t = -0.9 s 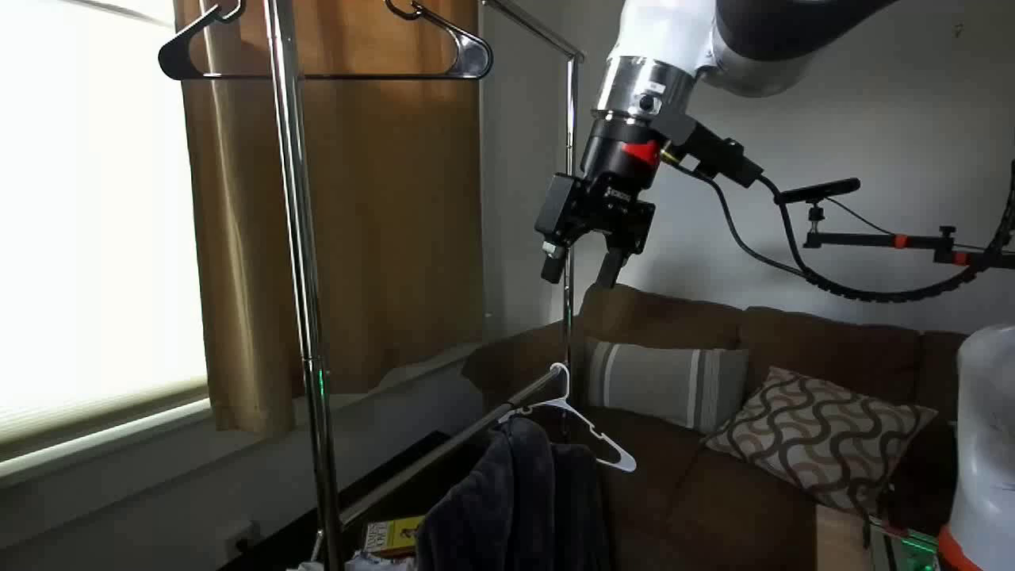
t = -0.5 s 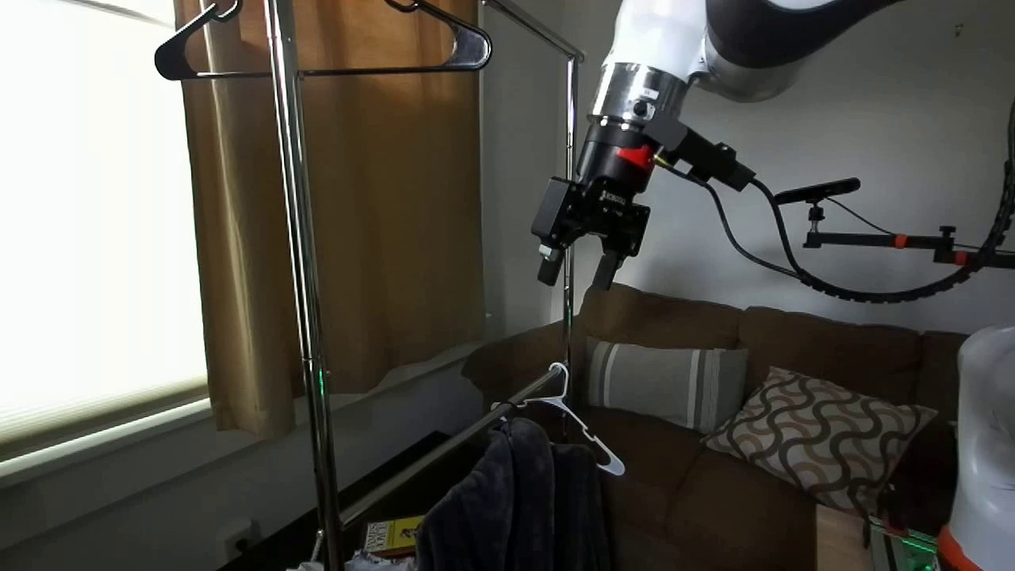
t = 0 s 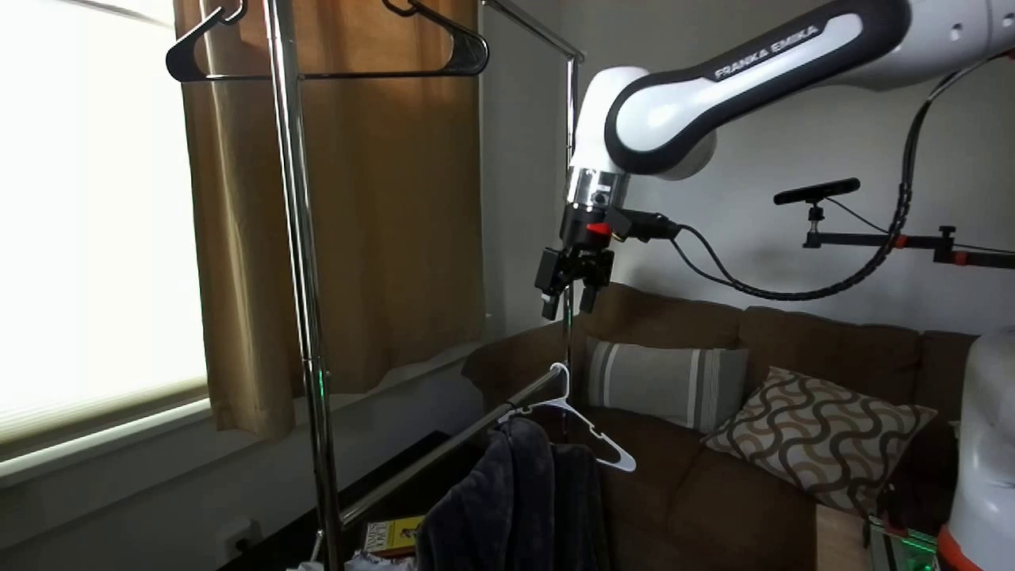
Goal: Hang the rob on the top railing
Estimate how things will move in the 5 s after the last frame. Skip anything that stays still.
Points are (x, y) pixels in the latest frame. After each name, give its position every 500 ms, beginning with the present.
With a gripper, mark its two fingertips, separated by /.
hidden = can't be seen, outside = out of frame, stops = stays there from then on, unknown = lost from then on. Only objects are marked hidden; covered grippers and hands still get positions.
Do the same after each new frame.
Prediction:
dark gray robe on hanger: (517, 508) (517, 508) (517, 508) (517, 508) (517, 508) (517, 508) (517, 508) (517, 508) (517, 508) (535, 502) (561, 492)
gripper: (584, 312)/(550, 319) (595, 371)/(571, 384) (581, 362)/(563, 378) (575, 386)/(568, 402) (588, 443)/(581, 453) (574, 426)/(568, 438) (565, 424)/(562, 439) (548, 442)/(546, 458) (544, 475)/(545, 480) (547, 464)/(547, 464) (577, 434)/(579, 433)

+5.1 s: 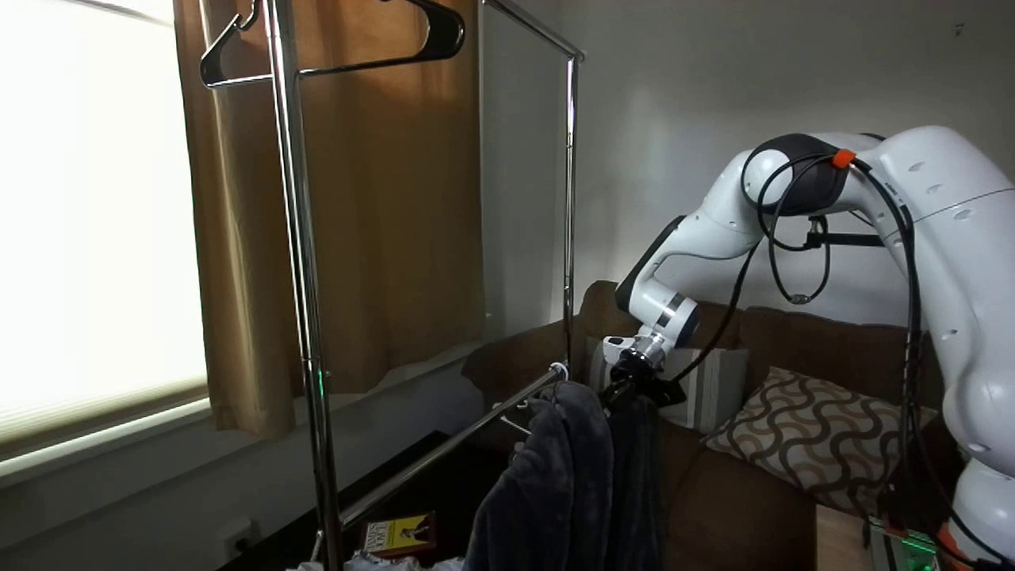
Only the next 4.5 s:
dark gray robe on hanger: (571, 489) (590, 465) (588, 435) (580, 413) (565, 365) (554, 324) (538, 327) (501, 291) (489, 283) (479, 290)
gripper: (594, 430)/(595, 429) (627, 387)/(630, 386) (628, 315)/(631, 314) (625, 288)/(628, 288) (618, 182)/(621, 182) (590, 94)/(592, 93) (563, 102)/(564, 101) (534, 19)/(535, 18) (494, 13)/(494, 12) (466, 38)/(466, 36)

